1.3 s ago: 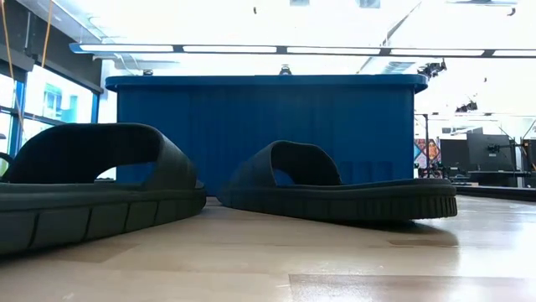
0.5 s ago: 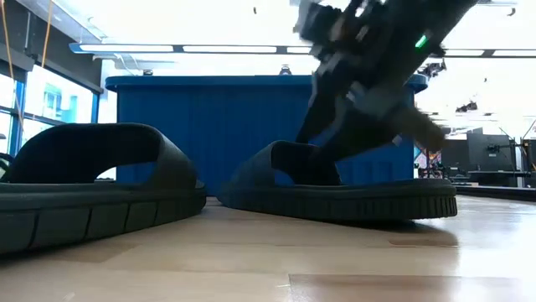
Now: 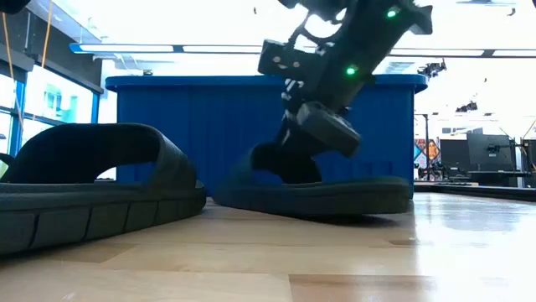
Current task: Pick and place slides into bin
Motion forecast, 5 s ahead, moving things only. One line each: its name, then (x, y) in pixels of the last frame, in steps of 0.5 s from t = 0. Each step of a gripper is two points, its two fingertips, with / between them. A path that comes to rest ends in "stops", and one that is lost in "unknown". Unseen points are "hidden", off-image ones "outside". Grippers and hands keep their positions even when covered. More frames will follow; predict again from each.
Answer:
black slide sandal: (311, 185) (298, 129) (284, 72) (271, 15) hidden hidden hidden hidden hidden hidden hidden
black slide sandal: (88, 190) (81, 188) (74, 186) (67, 185) stops
right gripper: (274, 149)/(280, 156) outside outside outside (310, 117)/(317, 120) (327, 134)/(334, 137) (330, 137)/(341, 140) (327, 134)/(343, 139) (283, 77)/(296, 84) (259, 42)/(266, 54) (231, 8)/(238, 11)

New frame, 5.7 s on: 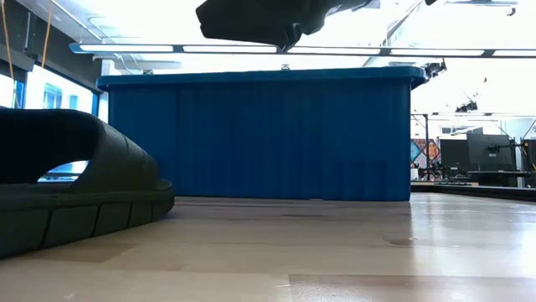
black slide sandal: hidden hidden hidden hidden hidden (107, 13) (191, 32) (205, 64) hidden hidden hidden
left gripper: outside outside outside outside outside outside outside (197, 77)/(205, 77) (203, 119)/(211, 119) (209, 141)/(224, 141) (209, 141)/(234, 141)
right gripper: (197, 11)/(204, 35) (197, 14)/(205, 39) (196, 21)/(206, 46) (198, 25)/(208, 50) (198, 28)/(208, 50) (197, 28)/(207, 48) (198, 29)/(207, 44) (202, 39)/(210, 51) (204, 58)/(211, 69) (212, 63)/(221, 75) (214, 71)/(225, 82)

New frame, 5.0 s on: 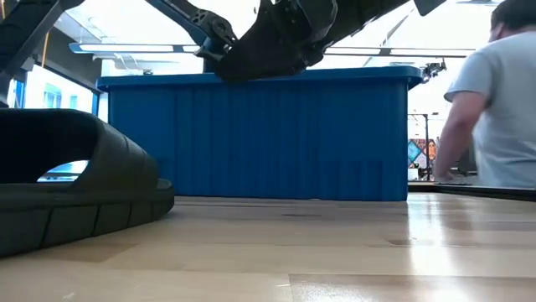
black slide sandal: (67, 185) (67, 185) (67, 185) (67, 185) (67, 185) (67, 185) (65, 143) (63, 74) hidden (245, 15) (261, 62)
left gripper: (209, 141)/(234, 141) (219, 116)/(240, 116) (235, 44)/(239, 35) outside outside (65, 96)/(0, 94) (87, 88)/(40, 102) (88, 25)/(77, 32) outside outside (265, 94)/(271, 94)
right gripper: (214, 71)/(225, 82) (214, 72)/(225, 84) (222, 80)/(229, 93) (230, 64)/(234, 82) (227, 75)/(234, 91) (224, 86)/(234, 100) (226, 89)/(235, 103) (228, 91)/(237, 106) (250, 112)/(260, 128) (250, 109)/(260, 125) (260, 116)/(270, 130)

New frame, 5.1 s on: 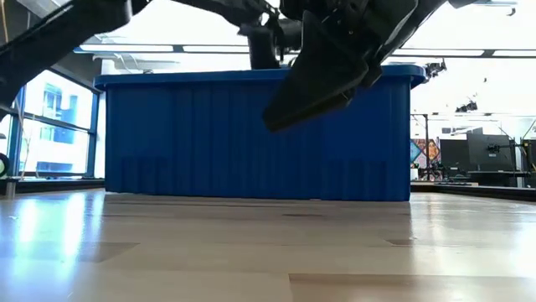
left gripper: (265, 94)/(271, 94) (259, 126)/(271, 126) (238, 99)/(265, 97) outside outside outside outside (107, 23)/(94, 22) (112, 18)/(88, 10) (119, 18)/(86, 3) (120, 25)/(88, 8)
right gripper: (263, 117)/(272, 132) (281, 127)/(291, 139) (315, 148)/(323, 155) outside outside outside outside outside outside (447, 0)/(459, 0) (455, 0)/(469, 0)

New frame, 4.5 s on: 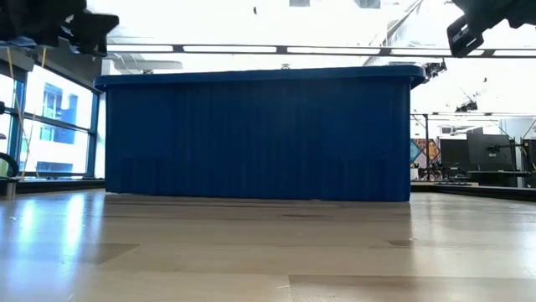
left gripper: (119, 18)/(86, 3) (120, 25)/(88, 8) (122, 31)/(90, 13) (125, 38)/(97, 26) (129, 65)/(109, 69) stops
right gripper: (447, 0)/(459, 0) (455, 0)/(469, 0) (459, 2)/(478, 0) (451, 16)/(476, 5) (437, 47)/(454, 29) (434, 58)/(448, 43) stops

